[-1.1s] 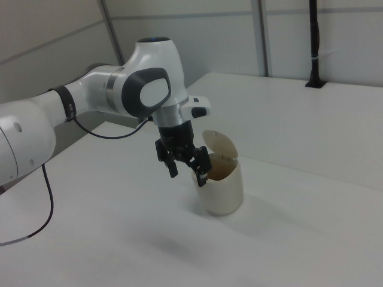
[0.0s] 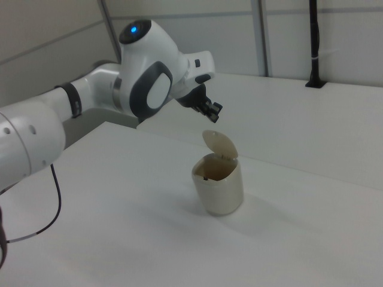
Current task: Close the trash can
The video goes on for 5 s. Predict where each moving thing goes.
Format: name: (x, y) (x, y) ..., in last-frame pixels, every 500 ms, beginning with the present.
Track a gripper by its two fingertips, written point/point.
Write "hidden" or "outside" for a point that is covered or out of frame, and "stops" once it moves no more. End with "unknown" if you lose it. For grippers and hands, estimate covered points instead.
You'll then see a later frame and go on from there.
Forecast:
cream trash can lid: (220, 145) (219, 147) (218, 150) (217, 158) (215, 167) stops
gripper: (217, 120)/(215, 119) (221, 125)/(220, 125) (216, 144)/(215, 144) (211, 167)/(211, 167) (210, 175)/(210, 175) (216, 169)/(216, 169) (207, 164)/(201, 161) (202, 168)/(181, 161) (204, 173)/(179, 166) stops

